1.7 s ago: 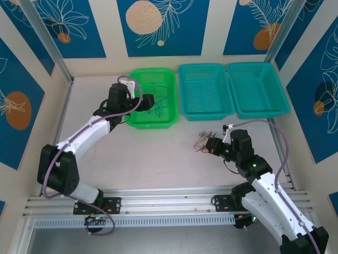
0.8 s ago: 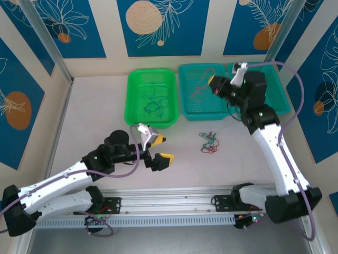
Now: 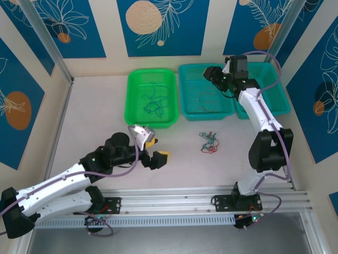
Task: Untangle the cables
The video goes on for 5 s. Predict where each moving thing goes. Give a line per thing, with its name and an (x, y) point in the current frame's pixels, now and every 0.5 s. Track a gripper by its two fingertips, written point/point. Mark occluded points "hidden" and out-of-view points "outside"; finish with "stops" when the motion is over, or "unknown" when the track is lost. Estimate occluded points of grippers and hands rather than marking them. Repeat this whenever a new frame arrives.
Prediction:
red cable: (211, 146) (211, 146) (210, 146) (192, 150) (179, 153) (177, 152) (195, 149) (211, 148) (208, 147) (183, 164) (183, 151)
green cable: (209, 141) (209, 141) (209, 142) (189, 147) (178, 150) (173, 152) (172, 147) (175, 147) (166, 145) (163, 152) (163, 151)
green cable: (208, 140) (208, 140) (208, 140) (187, 146) (176, 149) (168, 151) (164, 147) (165, 148) (160, 147) (157, 152) (156, 151)
robot's left gripper: (158, 141)/(170, 154) (164, 140)/(177, 152) (165, 140)/(178, 151) (162, 140)/(176, 149) (160, 144)/(171, 146) (161, 145)/(161, 145) (146, 141)/(146, 141) (140, 141)/(140, 141) (135, 142)/(135, 142) (138, 143)/(139, 143) (139, 144)/(139, 143)
robot's right gripper: (205, 74)/(212, 79) (211, 118)/(219, 121) (212, 139)/(222, 146) (200, 145)/(200, 145) (186, 149)/(187, 149) (180, 149)/(180, 149) (204, 145)/(204, 145) (220, 145)/(220, 145) (226, 144)/(226, 144) (187, 154)/(187, 154) (171, 157)/(171, 157)

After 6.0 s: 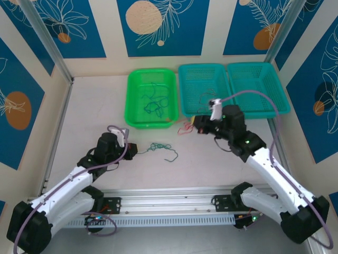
red cable: (183, 126) (202, 100) (201, 102) stops
green cable: (162, 148) (161, 149) (162, 150) (165, 151) (166, 151) (166, 150) (174, 142) (184, 141) (180, 142) (176, 142) (171, 140)
green cable: (156, 150) (155, 151) (157, 153) (159, 153) (157, 153) (155, 152) (158, 146) (164, 144) stops
robot's left gripper: (137, 146)/(137, 146) (136, 146)/(136, 146) (138, 149)/(138, 149) (141, 148)/(142, 148) (142, 147)/(142, 147) (133, 146)/(134, 146) (129, 142)/(129, 142) (131, 143)/(131, 143) (136, 138)/(145, 144) (156, 143)/(166, 157) (157, 141)/(157, 141)
robot's right gripper: (192, 119)/(192, 119) (207, 80)/(214, 85) (201, 101)/(214, 105) (182, 155)/(194, 152) (167, 158)/(177, 151) (177, 155)/(178, 154) (183, 145)/(184, 145) (196, 145)/(197, 145) (198, 143)/(199, 143) (184, 148)/(184, 147) (182, 150)/(185, 148)

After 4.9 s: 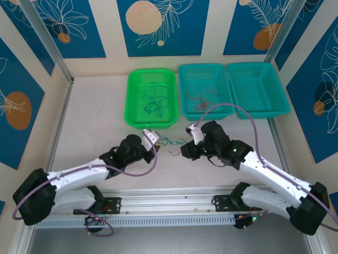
green cable: (173, 142) (168, 137) (167, 136) (167, 137) (161, 141) (164, 147) (166, 148) (173, 148) (191, 147) (209, 147) (223, 135)
green cable: (165, 144) (161, 139) (160, 139) (158, 140) (148, 145) (148, 150) (150, 150) (150, 148) (149, 145) (148, 142) (149, 142)
robot's left gripper: (159, 142)/(159, 143) (156, 140)/(156, 141) (155, 142)/(156, 143) (153, 142)/(153, 142) (140, 141)/(140, 141) (150, 147)/(150, 147) (151, 147)/(151, 147) (151, 147)/(151, 147) (147, 144)/(147, 144) (142, 143)/(142, 143) (141, 144)/(141, 145)
robot's right gripper: (181, 149)/(183, 147) (185, 149)/(185, 149) (175, 146)/(182, 145) (176, 140)/(176, 140) (196, 145)/(196, 146) (171, 143)/(178, 140) (164, 143)/(168, 141) (165, 144)/(167, 143) (174, 140)/(174, 140) (213, 145)/(213, 145) (232, 137)/(232, 137)

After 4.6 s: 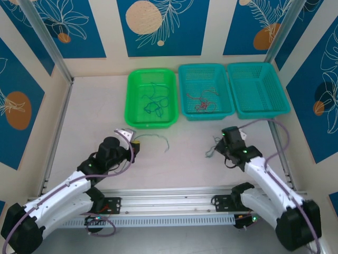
green cable: (213, 147) (227, 130) (242, 109) (254, 98) stops
green cable: (148, 141) (150, 142) (153, 144) (155, 144) (161, 144) (173, 149) (201, 127) (229, 104) (249, 89) (251, 92) (252, 94)
robot's left gripper: (139, 143)/(139, 143) (144, 144)/(145, 145) (148, 144)/(148, 144) (148, 143)/(148, 144) (156, 143)/(157, 143) (162, 147)/(163, 148) (155, 137)/(163, 150) (145, 130)/(157, 147) (141, 131)/(155, 145) (111, 133)/(132, 138) (95, 134)/(116, 135)
robot's right gripper: (224, 145)/(224, 146) (235, 127)/(235, 127) (261, 98)/(260, 99) (253, 77)/(256, 88) (195, 116)/(204, 114) (170, 145)/(173, 140) (173, 137)/(173, 137) (226, 104)/(226, 104) (252, 88)/(256, 97) (231, 109)/(240, 113) (218, 128)/(235, 129)

